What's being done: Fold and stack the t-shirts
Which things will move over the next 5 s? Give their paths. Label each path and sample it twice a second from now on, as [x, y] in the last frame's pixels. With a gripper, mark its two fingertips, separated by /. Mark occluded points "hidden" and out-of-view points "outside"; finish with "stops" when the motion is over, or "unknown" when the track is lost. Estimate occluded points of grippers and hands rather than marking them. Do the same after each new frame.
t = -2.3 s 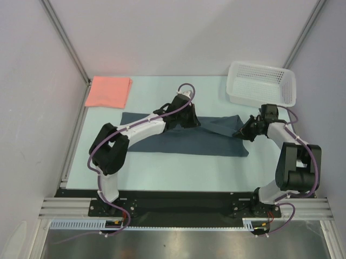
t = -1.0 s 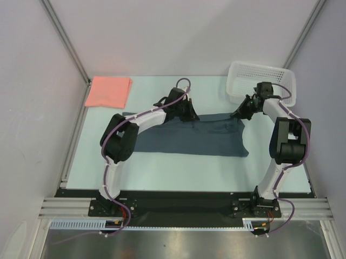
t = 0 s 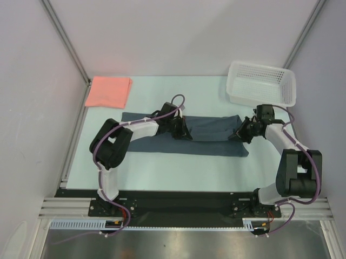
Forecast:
robot's left gripper: [192, 139]/[192, 139] [183, 139]/[192, 138] [186, 128]/[195, 128] [183, 138]/[190, 139] [188, 139]/[193, 140] [191, 140]/[193, 140] [193, 139]/[193, 139] [192, 141]/[192, 141] [187, 141]/[193, 141] [193, 139]/[193, 139] [192, 139]/[192, 139]
robot's right gripper: [230, 138]/[230, 138] [229, 141]/[236, 147] [227, 129]/[236, 135] [224, 143]/[231, 147] [222, 145]/[228, 148] [223, 142]/[230, 145] [225, 144]/[225, 144] [225, 150]/[225, 150] [226, 151]/[226, 151] [225, 151]/[225, 151] [228, 148]/[228, 148]

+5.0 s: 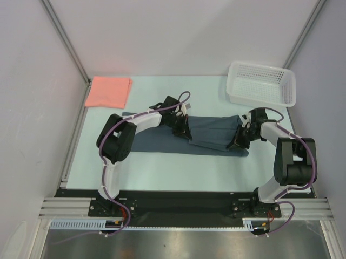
robot's left gripper: [192, 139]/[192, 139] [183, 139]/[191, 139] [198, 130]/[199, 130] [199, 133]/[200, 133] [197, 130]/[202, 129] [191, 130]/[194, 130] [188, 139]/[192, 138] [190, 139]/[192, 138] [194, 135]/[194, 135] [197, 118]/[197, 118] [198, 118]/[198, 118]
robot's right gripper: [228, 148]/[228, 148] [228, 144]/[235, 148] [228, 134]/[229, 135] [225, 132]/[225, 132] [225, 125]/[228, 127] [232, 131]/[236, 134] [227, 143]/[231, 146] [225, 147]/[229, 150] [226, 134]/[226, 134] [226, 117]/[226, 117] [228, 109]/[228, 109]

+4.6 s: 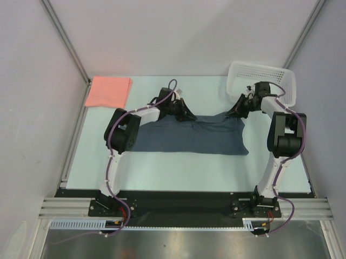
robot's left gripper: [197, 119]/[197, 119] [197, 118]/[197, 118] [193, 128]/[193, 128] [193, 139]/[193, 139] [185, 139]/[190, 137] [205, 135]/[206, 135] [188, 130]/[196, 128] [127, 144]/[134, 138] [116, 155]/[122, 148] [120, 149]/[120, 149] [124, 165]/[124, 165]
robot's right gripper: [227, 115]/[227, 115] [228, 110]/[228, 110] [232, 121]/[232, 121] [231, 138]/[231, 138] [234, 133]/[239, 137] [220, 128]/[221, 129] [219, 121]/[225, 126] [211, 120]/[223, 129] [218, 129]/[230, 139] [221, 131]/[233, 141] [215, 130]/[227, 139]

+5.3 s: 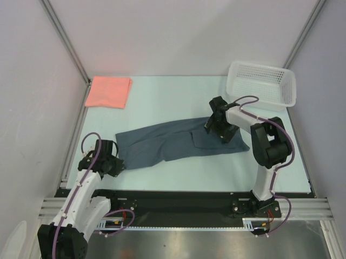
dark blue t-shirt: [181, 141] [173, 141] [165, 142] [178, 146] [184, 148] [183, 148] [183, 148] [183, 148] [179, 148] [175, 147] [175, 147]
robot's left gripper: [123, 168]/[123, 168] [120, 169]/[120, 169] [132, 174]/[132, 174] [164, 195]/[164, 195] [172, 190]/[190, 187] [147, 145]/[162, 140] [152, 142]/[164, 140] [159, 144]/[167, 143] [163, 144]/[163, 144] [146, 153]/[149, 152] [144, 118]/[154, 115]
robot's right gripper: [210, 132]/[224, 142] [199, 125]/[214, 130] [191, 116]/[207, 117] [192, 112]/[208, 111] [197, 102]/[213, 102] [200, 98]/[217, 101] [220, 113]/[231, 117] [223, 116]/[231, 120] [223, 116]/[229, 119] [212, 113]/[221, 117] [210, 108]/[219, 112]

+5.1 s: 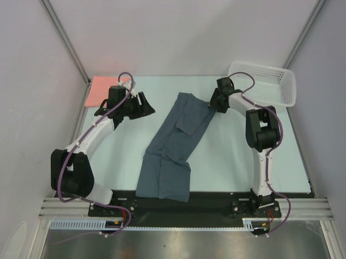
dark blue t-shirt: [175, 147] [174, 146] [176, 143] [178, 140] [179, 138] [180, 138] [180, 138] [180, 138] [183, 140] [184, 128] [184, 123]
robot's left gripper: [145, 114]/[154, 111] [146, 112]/[155, 110] [147, 129]/[156, 125] [142, 160]/[151, 155] [143, 170]/[152, 165] [143, 176]/[151, 172] [146, 175]/[153, 171] [150, 176]/[150, 176] [156, 184]/[156, 184] [165, 154]/[165, 154] [163, 132]/[163, 132]
robot's right gripper: [210, 108]/[218, 111] [207, 97]/[207, 97] [205, 85]/[207, 85] [193, 80]/[208, 84] [197, 156]/[210, 159] [197, 188]/[203, 191] [193, 185]/[198, 188] [196, 188]/[196, 188] [206, 188]/[206, 188] [206, 158]/[206, 158] [202, 132]/[202, 132]

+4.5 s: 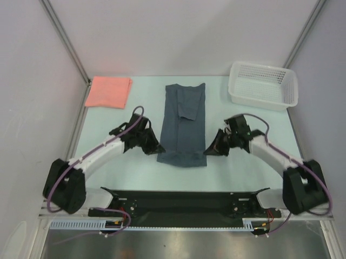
dark blue t-shirt: [184, 126] [184, 123] [183, 120] stops
robot's left gripper: [164, 151]/[164, 151] [163, 132]/[163, 132] [165, 126]/[165, 126] [165, 126]/[165, 126] [151, 115]/[159, 110] [165, 124]/[174, 122] [162, 118]/[171, 118] [166, 120]/[169, 120] [163, 118]/[163, 118] [154, 117]/[162, 117] [172, 137]/[174, 136]
robot's right gripper: [205, 153]/[205, 153] [202, 132]/[202, 132] [205, 127]/[205, 127] [205, 126]/[206, 126] [209, 114]/[217, 117] [199, 126]/[207, 130] [200, 124]/[207, 126] [202, 123]/[205, 124] [206, 120]/[206, 120] [207, 123]/[215, 124] [183, 140]/[183, 140]

